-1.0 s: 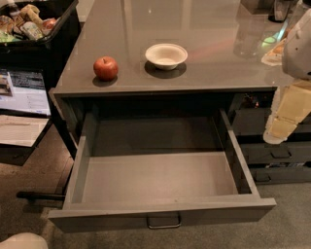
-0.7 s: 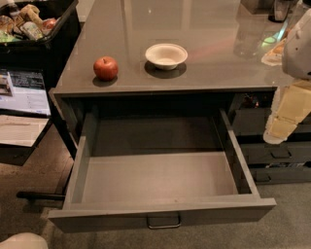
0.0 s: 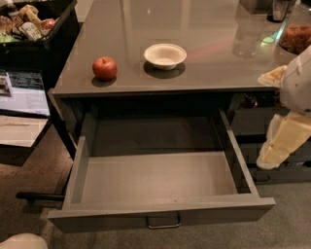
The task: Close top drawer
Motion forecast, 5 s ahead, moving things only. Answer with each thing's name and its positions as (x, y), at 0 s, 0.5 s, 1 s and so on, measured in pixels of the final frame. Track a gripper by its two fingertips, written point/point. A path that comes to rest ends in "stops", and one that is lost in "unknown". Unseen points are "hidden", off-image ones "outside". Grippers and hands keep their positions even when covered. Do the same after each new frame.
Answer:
grey drawer with metal handle: (160, 166) (160, 166) (160, 166) (160, 166) (160, 166) (160, 164) (159, 156) (158, 142) (157, 128) (156, 125) (156, 122)
white gripper with yellow fingers: (259, 80)/(263, 166) (241, 119)/(243, 197) (222, 146)/(222, 217) (215, 158)/(215, 226) (208, 162)/(207, 224) (203, 166)/(201, 215) (200, 170)/(197, 198) (193, 161)/(191, 174) (184, 144)/(183, 150) (185, 136)/(184, 142) (186, 129)/(185, 133)

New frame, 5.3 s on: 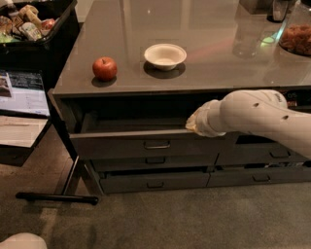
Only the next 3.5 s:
grey drawer with metal handle: (155, 120) (155, 120) (155, 120) (155, 120) (155, 120) (154, 111) (154, 108) (154, 108)
white gripper with yellow fingers: (187, 124)/(186, 127) (194, 138)/(193, 142) (192, 146)/(191, 151) (186, 146)/(185, 151) (182, 144)/(181, 149) (184, 127)/(180, 161) (184, 121)/(180, 165) (184, 121)/(180, 165)

